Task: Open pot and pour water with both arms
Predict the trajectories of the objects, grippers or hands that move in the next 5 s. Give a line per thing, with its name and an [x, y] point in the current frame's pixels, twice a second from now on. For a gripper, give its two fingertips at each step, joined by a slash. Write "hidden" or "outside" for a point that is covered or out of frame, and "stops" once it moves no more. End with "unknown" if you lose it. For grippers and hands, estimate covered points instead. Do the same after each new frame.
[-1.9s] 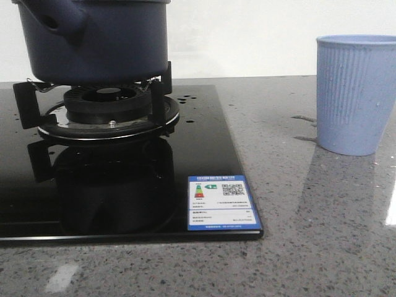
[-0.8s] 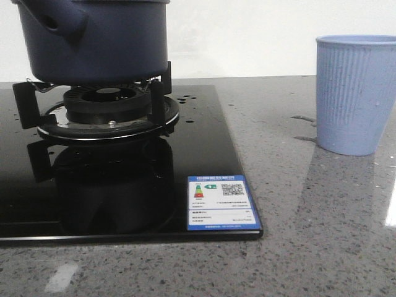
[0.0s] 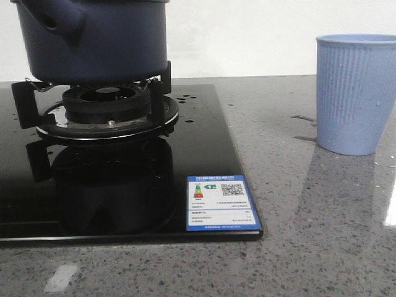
light blue ribbed cup: [357, 93] [357, 93] [357, 93] [357, 93] [357, 93] [357, 93] [357, 93] [357, 93] [357, 93] [359, 91] [348, 74]
right black gripper: outside outside outside outside outside outside outside outside [351, 40]/[385, 41] [329, 61]/[365, 59] [308, 62]/[343, 59]

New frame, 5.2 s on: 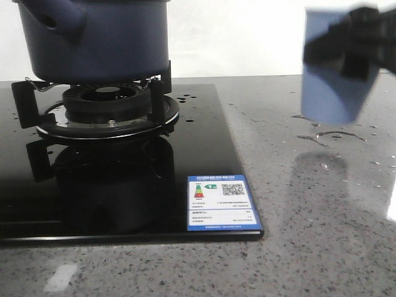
light blue ribbed cup: [340, 64] hidden hidden hidden hidden hidden hidden [374, 46] [376, 64] [380, 93] [380, 93]
right black gripper: [304, 53]/[337, 51] outside outside outside outside outside outside [343, 41]/[374, 38] [342, 27]/[376, 24] [339, 2]/[377, 0] outside

